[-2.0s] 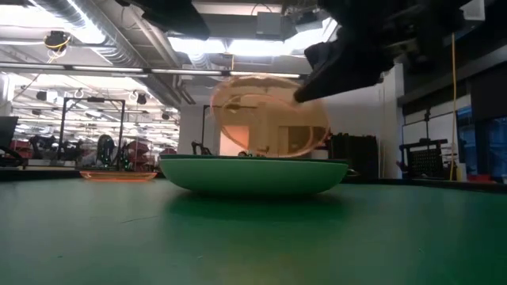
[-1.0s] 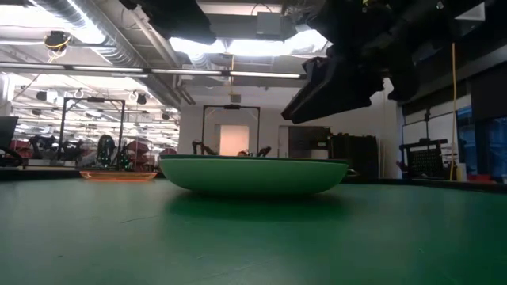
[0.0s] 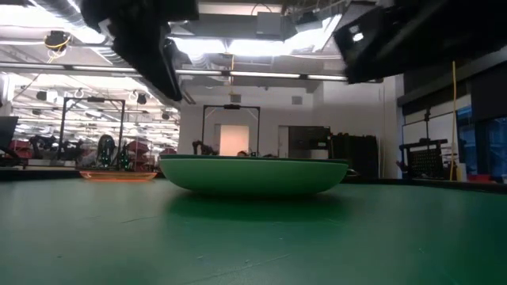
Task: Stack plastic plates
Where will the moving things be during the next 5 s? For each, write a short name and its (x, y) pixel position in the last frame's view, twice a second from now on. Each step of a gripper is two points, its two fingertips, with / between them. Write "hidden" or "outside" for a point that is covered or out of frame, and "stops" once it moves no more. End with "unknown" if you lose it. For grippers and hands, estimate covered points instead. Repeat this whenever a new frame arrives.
translucent orange plastic plate: (118, 176) (118, 176) (118, 176) (118, 176) (118, 176) (117, 173) (148, 155) (178, 138) (208, 120) (232, 119) (245, 124)
robot's left gripper: (179, 100)/(173, 97) (164, 112)/(159, 109) (138, 141)/(143, 142) (127, 162)/(132, 166) (122, 175)/(126, 181) (125, 178)/(126, 179) (129, 176)/(129, 176) (151, 148)/(151, 148) (203, 108)/(203, 108) (225, 76)/(225, 76) (219, 105)/(219, 105)
robot's right gripper: (385, 60)/(354, 70) (459, 10)/(407, 29) outside/(378, 10) (399, 22)/(368, 35) (363, 37)/(345, 46) (357, 41)/(341, 47) (355, 33)/(338, 40) (355, 34)/(339, 42) (356, 36)/(339, 43) (359, 34)/(341, 42) (363, 35)/(344, 43)

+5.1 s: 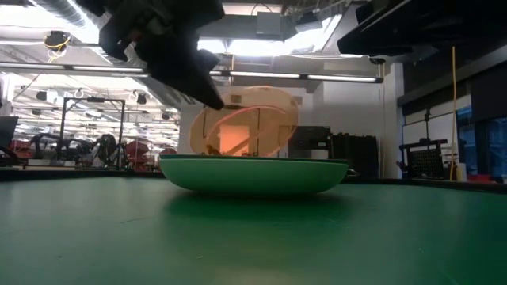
robot's left gripper: (221, 108)/(220, 107) (222, 111)/(216, 110) (257, 77)/(253, 73) (256, 76)/(255, 73) (239, 85)/(236, 79) (237, 90)/(233, 85) (236, 92)/(232, 87) stops
robot's right gripper: (363, 35)/(344, 43) (363, 35)/(344, 43) (326, 77)/(319, 78) (296, 112)/(299, 110) (298, 130)/(306, 132) (287, 157)/(298, 161) (278, 171)/(288, 177) (279, 175)/(282, 177) (275, 175)/(275, 176) (275, 174)/(275, 174) (280, 135)/(280, 135)

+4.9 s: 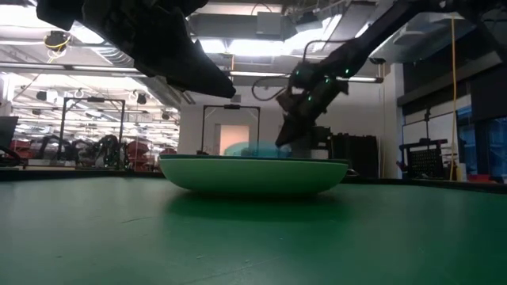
translucent blue plastic plate: (260, 154) (260, 141) (260, 128) hidden hidden hidden hidden hidden hidden hidden hidden
robot's left gripper: (235, 94)/(231, 89) (234, 94)/(231, 89) (218, 43)/(212, 32) (216, 41)/(210, 30) (217, 41)/(211, 30) (217, 40)/(211, 29) (176, 80)/(160, 64) outside outside outside outside
robot's right gripper: (277, 142)/(277, 142) (291, 107)/(291, 107) (276, 105)/(276, 105) (259, 128)/(259, 128) (261, 123)/(263, 126) (298, 106)/(290, 110) (376, 78)/(358, 86) (368, 67)/(354, 74) (368, 69)/(354, 75) (365, 70)/(353, 75) (366, 74)/(353, 78)

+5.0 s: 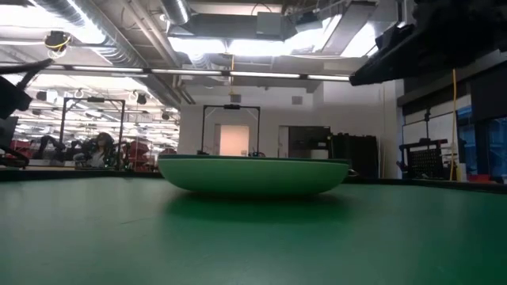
translucent pink plastic plate: hidden hidden hidden (219, 80) (230, 110) (240, 141) (246, 157) stops
robot's left gripper: outside outside (43, 103)/(43, 103) (193, 71)/(193, 71) (217, 96)/(217, 96) (213, 118)/(214, 117) (216, 100)/(217, 96) (233, 62)/(232, 60) (189, 49)/(186, 45) (157, 41)/(154, 37) (140, 40)/(135, 35)
robot's right gripper: (366, 74)/(353, 78) (383, 93)/(366, 96) (392, 115)/(376, 114) (393, 116)/(377, 115) (393, 116)/(377, 116) (392, 116)/(376, 115) (391, 114)/(375, 113) (392, 70)/(375, 75) (369, 61)/(360, 66) (387, 65)/(378, 71) (400, 63)/(391, 70)

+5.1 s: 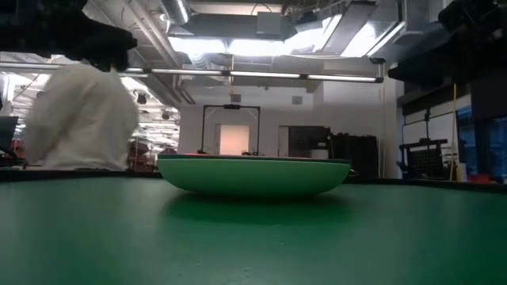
robot's left gripper: (136, 41)/(132, 36) (124, 44)/(118, 39) (125, 58)/(119, 55) (129, 65)/(123, 61) (129, 62)/(124, 58) (130, 66)/(126, 63) stops
robot's right gripper: (401, 63)/(392, 70) (403, 61)/(393, 68) (414, 58)/(413, 59) (411, 77)/(409, 78) (413, 68)/(411, 69) stops

